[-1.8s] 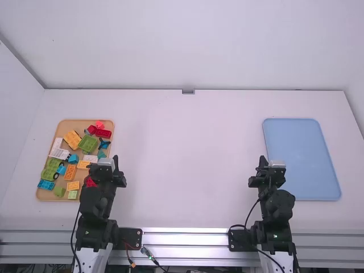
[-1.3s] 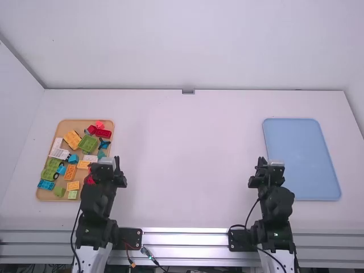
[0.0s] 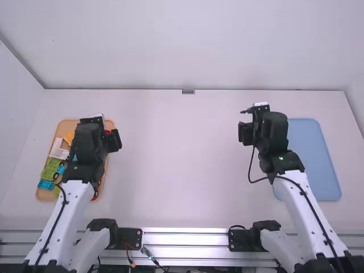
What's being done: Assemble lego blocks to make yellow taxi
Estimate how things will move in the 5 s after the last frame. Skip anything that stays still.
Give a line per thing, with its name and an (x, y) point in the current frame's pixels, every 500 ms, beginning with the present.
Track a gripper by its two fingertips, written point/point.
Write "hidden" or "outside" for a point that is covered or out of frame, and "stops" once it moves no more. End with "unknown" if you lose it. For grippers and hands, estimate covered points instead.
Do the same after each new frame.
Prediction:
yellow wheeled car base: (73, 139) (73, 139) (73, 139) (73, 140) (74, 142) (74, 143) (97, 134) (150, 122) (173, 150) (187, 166) (187, 165)
robot's left gripper: (96, 134)/(115, 130) (66, 134)/(87, 122) (63, 140)/(79, 128) (62, 144)/(79, 133) (68, 151)/(84, 140) (72, 147)/(81, 141) (75, 136)/(86, 131) (150, 130)/(158, 138) (184, 159)/(184, 171) (178, 158)/(181, 180) (147, 130)/(167, 144)
robot's right gripper: (240, 122)/(260, 119) (229, 113)/(252, 107) (225, 113)/(249, 106) (225, 113)/(248, 106) (223, 113)/(246, 106) (223, 113)/(246, 106) (223, 113)/(246, 106) (224, 113)/(247, 106) (229, 115)/(253, 109) stops

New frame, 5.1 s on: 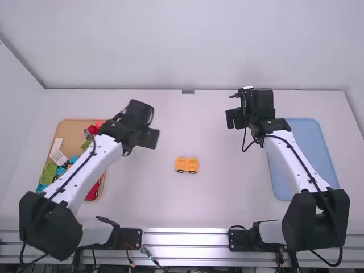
robot's left gripper: (127, 131)/(151, 137) (81, 170)/(94, 148) (73, 182)/(79, 160) (81, 185)/(86, 170) (79, 185)/(84, 171) (73, 190)/(78, 174) (74, 187)/(77, 176) (76, 190)/(79, 178) (73, 191)/(77, 179) stops

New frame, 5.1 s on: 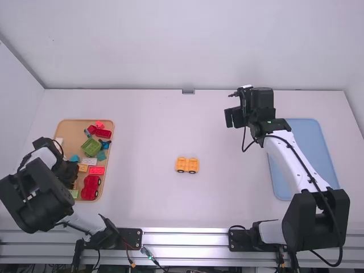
yellow brick: (71, 185) (71, 185) hidden hidden hidden hidden (98, 130) (159, 121) (175, 125) stops
robot's left gripper: (71, 189)/(75, 178) (71, 191)/(74, 180) (71, 190)/(74, 179) (73, 191)/(76, 181) (74, 190)/(76, 183) (72, 177)/(74, 170) (102, 133)/(107, 129) (163, 124)/(166, 126) (176, 129)/(178, 132) stops
robot's right gripper: (226, 113)/(249, 106) (226, 113)/(249, 106) (226, 113)/(249, 106) (226, 113)/(249, 106) (226, 113)/(249, 106) (223, 113)/(246, 106) (200, 114)/(216, 102) (182, 124)/(183, 107) (180, 131)/(176, 118) (177, 130)/(175, 121) (175, 128)/(174, 123)

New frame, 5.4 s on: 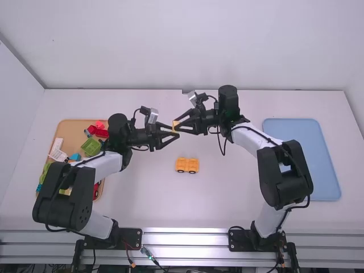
yellow brick: (176, 126) (185, 124) (208, 146) (213, 159) (213, 158) (218, 164) (214, 166) (209, 169) stops
robot's left gripper: (177, 130)/(178, 135) (173, 131)/(180, 140) (166, 122)/(178, 130) (165, 122)/(177, 129) (163, 122)/(176, 128) (163, 122)/(176, 128) (163, 123)/(176, 129) (162, 124)/(175, 129) (161, 125)/(175, 133) (173, 141)/(177, 163) (177, 146)/(178, 168)
robot's right gripper: (175, 128)/(174, 124) (182, 120)/(184, 118) (207, 141)/(213, 141) (213, 154)/(217, 159) (209, 153)/(215, 153) (213, 163)/(216, 158) (209, 166)/(211, 160) (206, 177)/(208, 157) (202, 170)/(207, 149) (206, 163)/(216, 144) (206, 176)/(213, 159)

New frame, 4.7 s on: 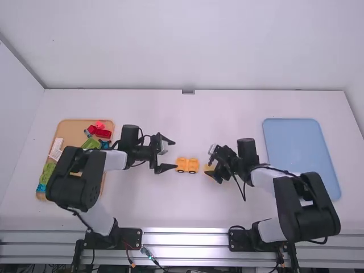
yellow brick: (209, 168) (209, 168) (208, 168) (208, 166) (205, 164) (200, 163) (195, 162) stops
robot's left gripper: (175, 143)/(177, 166) (178, 146)/(178, 169) (179, 147)/(179, 169) (183, 151)/(183, 173) (186, 154)/(186, 175) (189, 157)/(189, 169) stops
robot's right gripper: (205, 171)/(214, 152) (207, 176)/(212, 163) (206, 173)/(208, 166) (208, 170)/(210, 164) (200, 168)/(202, 162) (194, 167)/(195, 160) (194, 165)/(195, 158) (193, 165)/(194, 159) (193, 166)/(194, 160) stops

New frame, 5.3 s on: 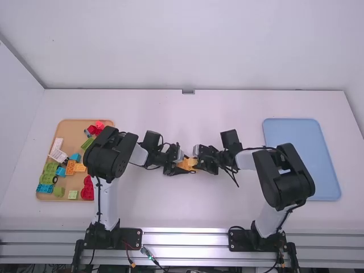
robot's left gripper: (189, 159)/(189, 171) (189, 160)/(189, 171) (189, 160)/(189, 171) (189, 159)/(189, 171) (189, 160)/(189, 171) (189, 159)/(189, 171) (188, 158)/(188, 170) (188, 159)/(188, 171) (189, 156)/(188, 175) (183, 152)/(185, 172) (137, 132)/(156, 137)
robot's right gripper: (193, 166)/(193, 160) (192, 166)/(193, 160) (193, 166)/(193, 160) (193, 168)/(194, 158) (192, 161)/(192, 157) (189, 162)/(189, 162) (189, 162)/(189, 162) (188, 156)/(188, 156) (197, 144)/(210, 127) (196, 143)/(210, 128) (195, 139)/(211, 123)

